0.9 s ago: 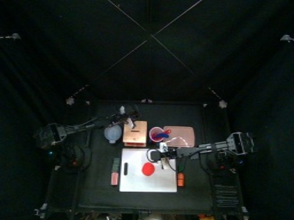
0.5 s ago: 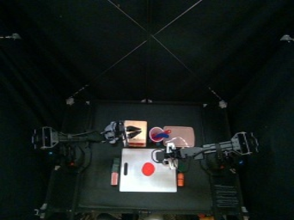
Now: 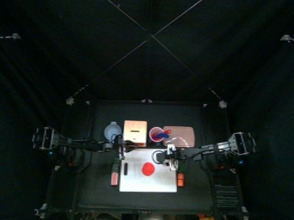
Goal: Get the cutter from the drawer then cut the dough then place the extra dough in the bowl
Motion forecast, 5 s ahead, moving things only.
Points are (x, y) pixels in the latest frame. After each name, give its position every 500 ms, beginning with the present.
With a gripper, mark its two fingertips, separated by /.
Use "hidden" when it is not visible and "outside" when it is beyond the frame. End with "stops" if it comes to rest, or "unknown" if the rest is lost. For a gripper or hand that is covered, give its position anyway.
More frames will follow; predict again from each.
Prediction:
left gripper: (138, 147)/(138, 145) (139, 148)/(139, 146) (139, 148)/(139, 147) (139, 148)/(139, 147) (139, 149)/(139, 148) (140, 153)/(140, 150) (142, 160)/(142, 154) (144, 167)/(145, 158) (145, 172)/(146, 161) (145, 173)/(146, 163) (146, 174)/(146, 164)
right gripper: (166, 157)/(166, 160) (164, 158)/(165, 161) (159, 162)/(159, 165) (152, 166)/(153, 169) (149, 167)/(150, 170) (149, 167)/(150, 170) (151, 165)/(152, 169) (153, 163)/(154, 168) (153, 162)/(154, 168) (152, 163)/(153, 169) (151, 164)/(153, 170)

